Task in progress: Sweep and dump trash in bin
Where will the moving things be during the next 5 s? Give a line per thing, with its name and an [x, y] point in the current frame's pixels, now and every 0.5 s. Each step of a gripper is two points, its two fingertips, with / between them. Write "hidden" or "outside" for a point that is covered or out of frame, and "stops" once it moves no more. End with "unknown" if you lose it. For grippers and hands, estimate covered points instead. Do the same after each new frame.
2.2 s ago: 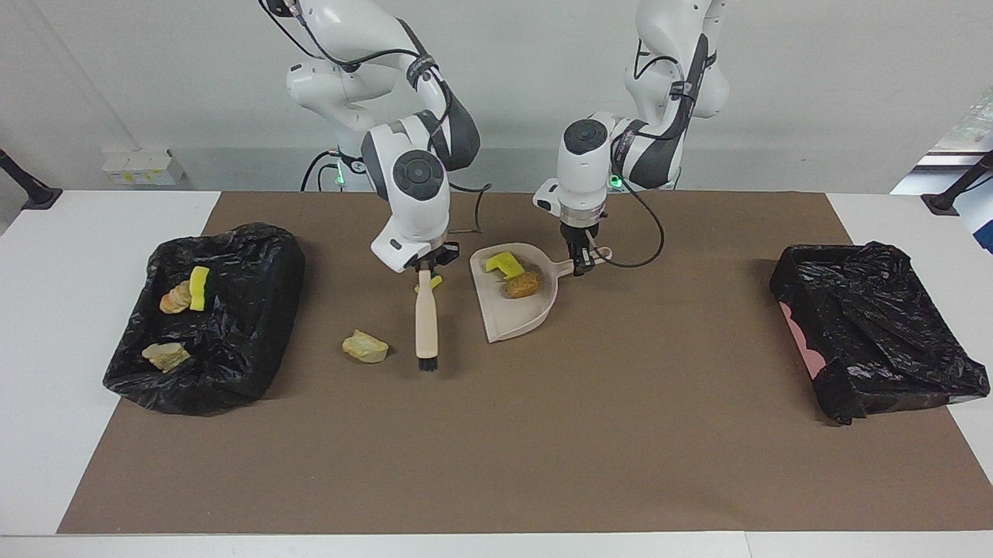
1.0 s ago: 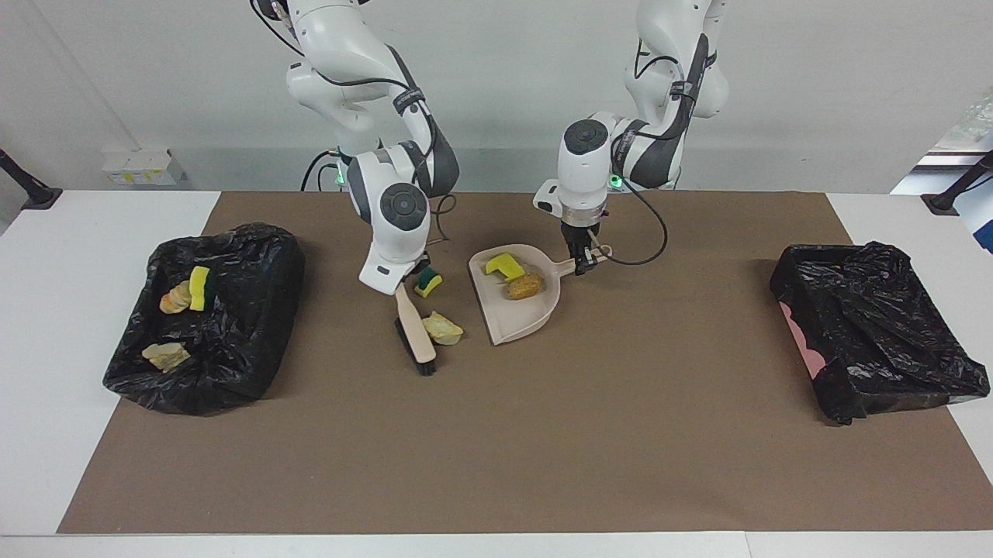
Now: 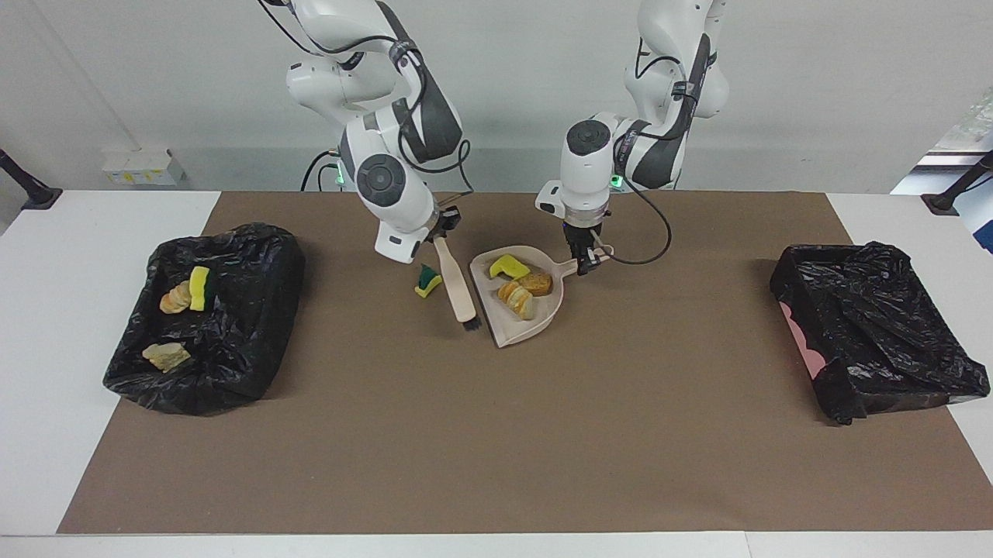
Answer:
beige hand brush: [456, 282] [408, 268] [396, 270] [420, 273] [443, 275] [458, 278] [459, 274] [506, 254] [538, 251] stops
beige dustpan: [520, 291] [516, 287] [512, 279] [516, 281] [520, 284] [528, 288] [561, 299] [660, 307] [794, 303] [891, 295] [943, 283]
pale croissant piece: [517, 299] [513, 295] [509, 286] [516, 291] [523, 297] [532, 304] [563, 316] [666, 324] [811, 317] [913, 310] [931, 306]
green and yellow sponge piece: [428, 281] [428, 281] [430, 281] [457, 283] [483, 285] [507, 289] [537, 299] [636, 306] [771, 303] [867, 299] [883, 304]
yellow sponge piece: [509, 267] [505, 262] [502, 254] [508, 257] [515, 259] [525, 263] [557, 274] [653, 280] [776, 276] [864, 270] [870, 274]
brown bread nugget: [534, 284] [530, 279] [526, 270] [533, 273] [539, 275] [548, 281] [582, 294] [685, 302] [818, 290] [914, 278] [916, 270]
robot's left gripper: [576, 264]/[581, 274] [570, 258]/[575, 268] [565, 247]/[570, 257] [566, 247]/[571, 256] [568, 248]/[573, 257] [581, 258]/[587, 268] [614, 273]/[619, 283] [731, 278]/[739, 290] [860, 259]/[874, 268] [969, 236]/[988, 245] outside
robot's right gripper: [434, 240]/[444, 235] [392, 222]/[403, 219] [391, 229]/[402, 228] [444, 227]/[454, 226] [475, 224]/[485, 222] [439, 239]/[449, 237] [444, 234]/[455, 233] [498, 211]/[508, 211] [528, 214]/[538, 214] [531, 216]/[557, 215] [504, 224]/[545, 221]

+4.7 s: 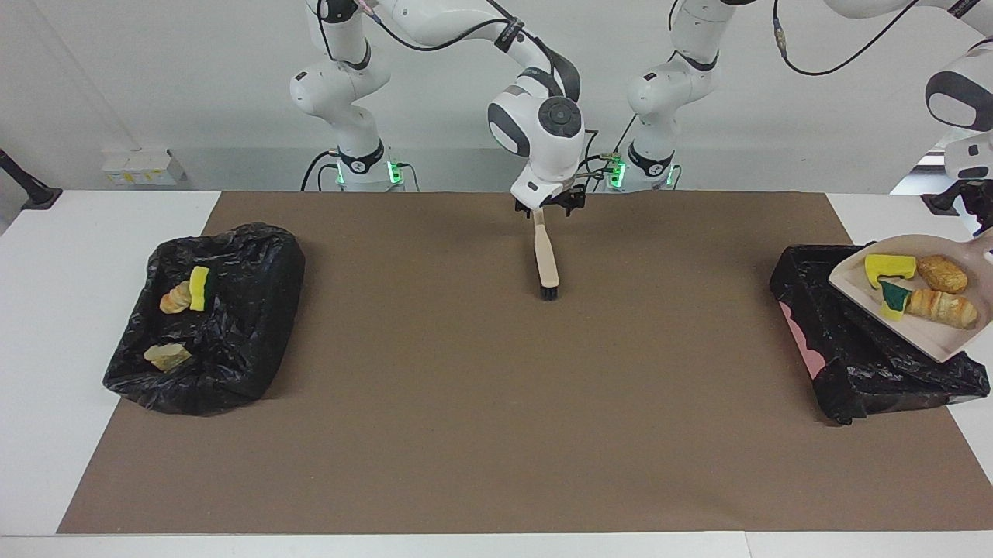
beige dustpan: [919, 293] [949, 277] [946, 269] [895, 291] [794, 331] [708, 358] [633, 390] [597, 402] [572, 402] [560, 397] [562, 394]
pale croissant piece: [942, 308] [910, 311] [861, 325] stops
green and yellow sponge piece: [894, 298] [868, 306] [836, 308] stops
yellow sponge piece: [889, 268] [868, 277] stops
brown bread nugget: [942, 274] [887, 274] [825, 286] stops
robot's left gripper: [989, 232]/outside outside outside [964, 226]/[981, 236] [828, 272]/[845, 280] [726, 281]/[743, 286] [627, 314]/[644, 316] [584, 328]/[600, 328] [558, 332]/[573, 333] [551, 329]/[568, 329] [566, 322]/[612, 321]
robot's right gripper: [529, 216]/[565, 214] [480, 230]/[523, 226] [387, 265]/[436, 259] [296, 273]/[351, 274] [245, 239]/[302, 243] [224, 220]/[279, 227] [244, 203]/[297, 206] stops

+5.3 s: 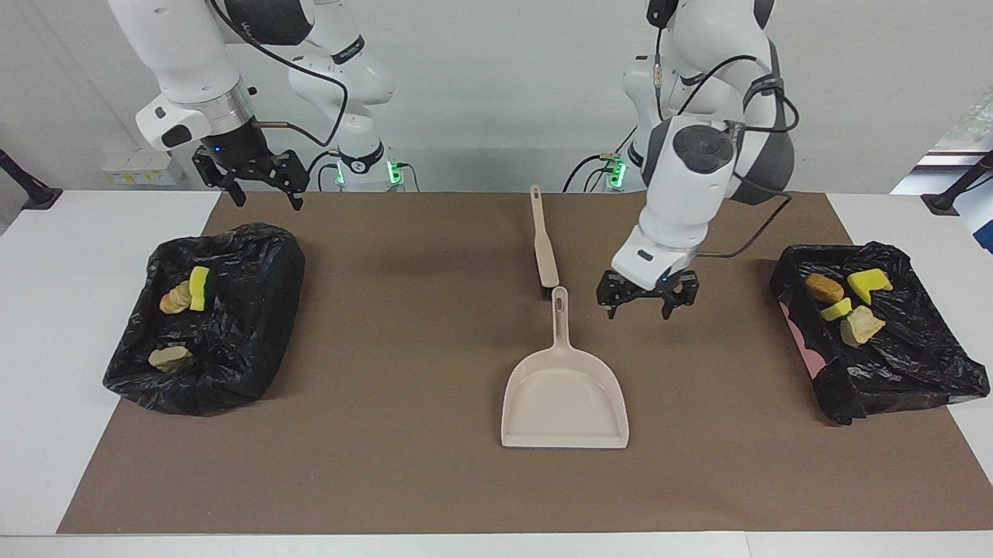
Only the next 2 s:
robot's left gripper: [613, 315]/[662, 315] [733, 264]/[790, 265] [791, 195]/[851, 198] [791, 178]/[850, 181] [792, 179]/[851, 182]

